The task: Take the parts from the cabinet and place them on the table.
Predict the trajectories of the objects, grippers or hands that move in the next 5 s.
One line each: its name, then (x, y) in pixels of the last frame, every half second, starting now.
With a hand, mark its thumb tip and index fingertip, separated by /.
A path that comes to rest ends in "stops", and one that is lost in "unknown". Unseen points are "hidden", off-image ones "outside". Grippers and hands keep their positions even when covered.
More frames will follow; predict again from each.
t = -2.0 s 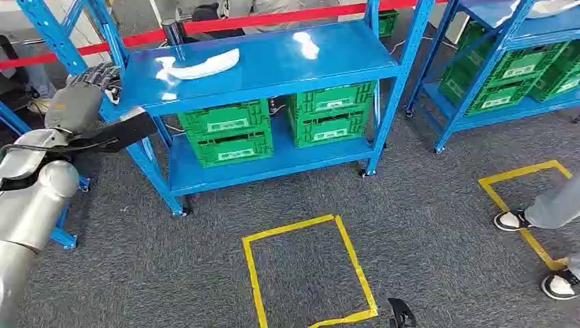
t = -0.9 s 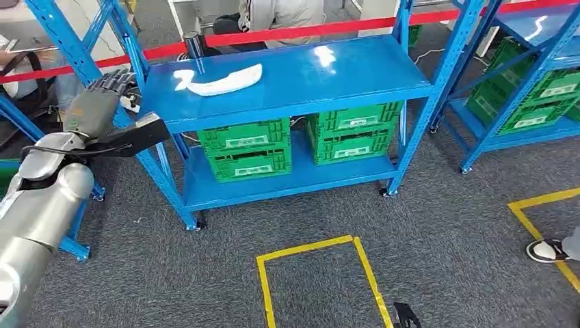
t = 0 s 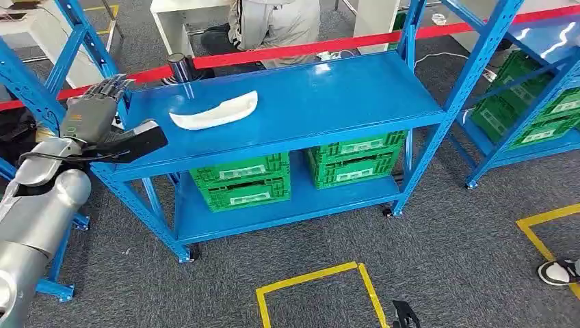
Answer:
white curved plastic part: (217, 112) (206, 134) (211, 147) (219, 151) (227, 155) (212, 188) (232, 247) (220, 258) (220, 253) (215, 246) (234, 240)
left robot hand: (130, 130)/(133, 82) (234, 185)/(242, 134) (277, 231)/(297, 172) (290, 238)/(312, 178) (300, 236)/(320, 176) (305, 236)/(322, 178) (305, 240)/(325, 187) (300, 242)/(318, 191) (299, 237)/(320, 183) (298, 239)/(316, 186) (293, 238)/(310, 186)

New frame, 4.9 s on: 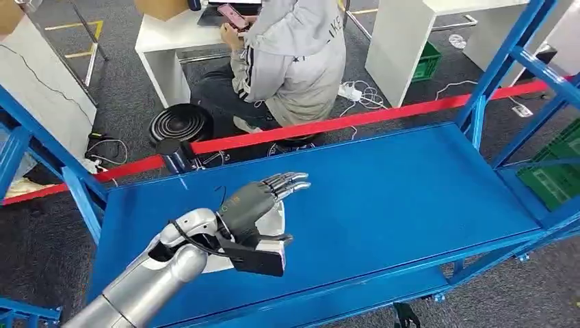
white curved plastic part: (232, 240) (240, 238) (235, 238) (222, 235) (226, 225) (232, 213) (237, 207) (243, 206) stops
left robot hand: (293, 238)/(310, 185) (295, 236)/(309, 188) (275, 236)/(285, 190) (272, 238)/(281, 193) (269, 236)/(278, 191) (274, 238)/(285, 193) (276, 239)/(288, 192) (275, 238)/(287, 192) (273, 231)/(279, 185) (269, 219)/(267, 172) (265, 206)/(256, 163)

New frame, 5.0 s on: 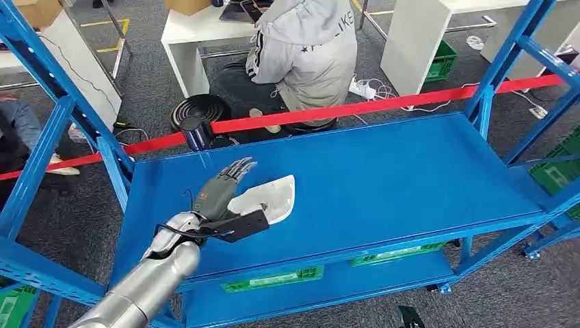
white curved plastic part: (245, 206) (245, 206) (245, 206) (245, 206) (245, 207) (246, 211) (247, 216) (249, 221) (251, 222) stops
left robot hand: (265, 206)/(256, 163) (264, 204)/(258, 166) (265, 208)/(263, 169) (263, 217)/(261, 178) (261, 226)/(259, 188) (259, 230)/(258, 192) (257, 232)/(258, 191) (256, 233)/(259, 192) (239, 227)/(245, 187) (228, 228)/(230, 183) (218, 218)/(220, 179)

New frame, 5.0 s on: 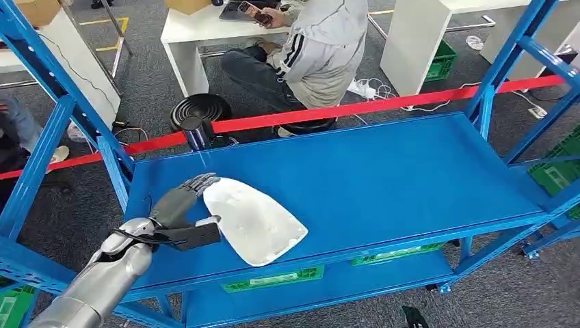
left robot hand: (218, 218)/(220, 179) (218, 217)/(220, 179) (237, 221)/(241, 182) (244, 230)/(251, 189) (263, 254)/(270, 216) (267, 265)/(275, 226) (265, 268)/(275, 226) (261, 270)/(275, 228) (263, 272)/(278, 239) (263, 271)/(267, 251) (265, 270)/(263, 255)

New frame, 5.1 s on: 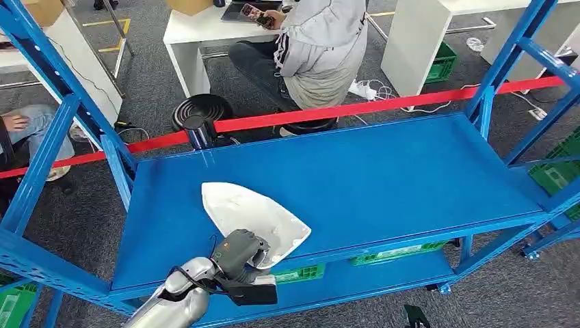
white curved plastic part: (255, 224) (257, 212) (254, 211) (249, 209) (249, 208) (251, 209) (254, 209) (249, 199) (245, 192) (256, 170) (252, 124)
left robot hand: (266, 270)/(263, 256) (275, 259)/(273, 240) (279, 257)/(289, 211) (278, 256)/(290, 204) (274, 255)/(285, 202) (245, 240)/(249, 192) (239, 232)/(240, 194) (234, 220)/(237, 207) (235, 215)/(237, 201) (241, 199)/(239, 184) (232, 170)/(217, 157)

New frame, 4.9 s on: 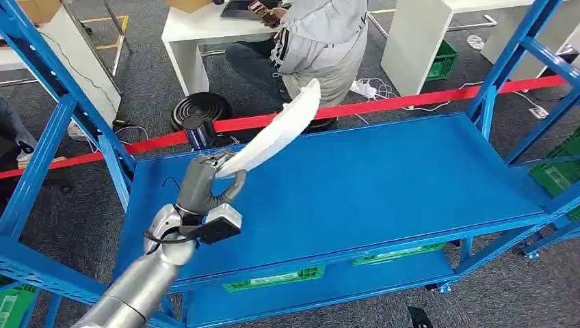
white curved plastic part: (267, 134) (193, 83) (145, 95) (98, 106) (73, 113) (76, 131) (73, 134) (58, 139) (49, 142) (42, 152) (36, 147)
left robot hand: (243, 171)/(232, 157) (189, 164)/(156, 158) (164, 182)/(129, 174) (139, 198)/(100, 191) (126, 209)/(81, 206) (129, 228)/(86, 225) (130, 231)/(88, 229) (116, 235)/(73, 238) (107, 237)/(63, 245) (101, 244)/(58, 252) (99, 243)/(54, 252)

